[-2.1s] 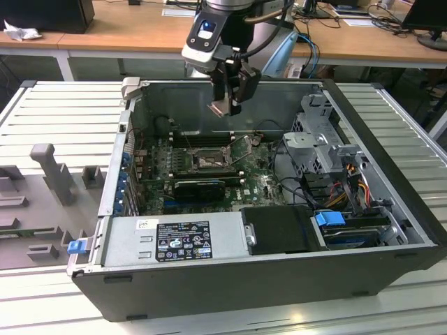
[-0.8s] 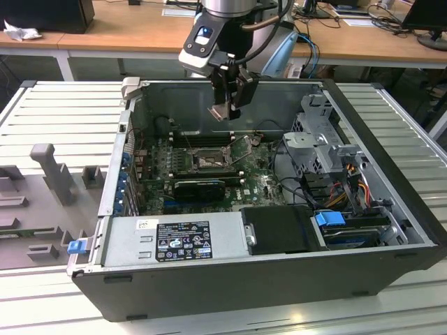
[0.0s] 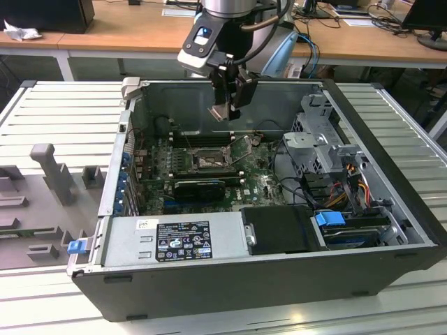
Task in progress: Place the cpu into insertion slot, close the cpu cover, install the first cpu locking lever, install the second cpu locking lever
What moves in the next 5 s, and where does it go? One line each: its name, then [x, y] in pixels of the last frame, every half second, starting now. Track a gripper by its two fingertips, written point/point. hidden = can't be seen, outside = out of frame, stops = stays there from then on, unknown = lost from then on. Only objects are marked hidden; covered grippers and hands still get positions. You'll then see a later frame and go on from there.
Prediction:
square silver CPU: [223, 110] [223, 111] [223, 111] [223, 112] [223, 114] [223, 117] [223, 118] [223, 119] [223, 120] stops
gripper: [233, 119]/[221, 106] [233, 120]/[222, 106] [233, 120]/[222, 106] [232, 120]/[222, 107] [232, 123]/[222, 109] [231, 125]/[224, 111] [231, 126]/[224, 112] [230, 127]/[225, 113] [229, 129]/[225, 114] stops

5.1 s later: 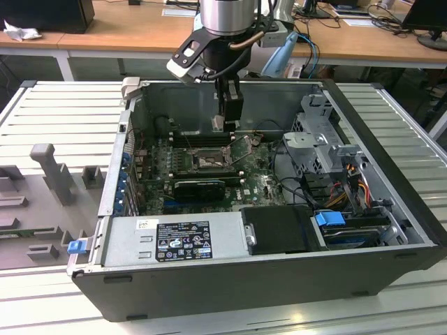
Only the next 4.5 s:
square silver CPU: [223, 124] [222, 124] [222, 125] [222, 126] [222, 126] [222, 127] [220, 130] [218, 132] [215, 135] [212, 137]
gripper: [229, 131]/[225, 117] [229, 132]/[225, 118] [229, 133]/[225, 119] [229, 134]/[225, 120] [229, 135]/[225, 120] [229, 135]/[225, 121] [228, 136]/[224, 122] [227, 140]/[224, 126] [222, 144]/[219, 129] [216, 146]/[213, 132]

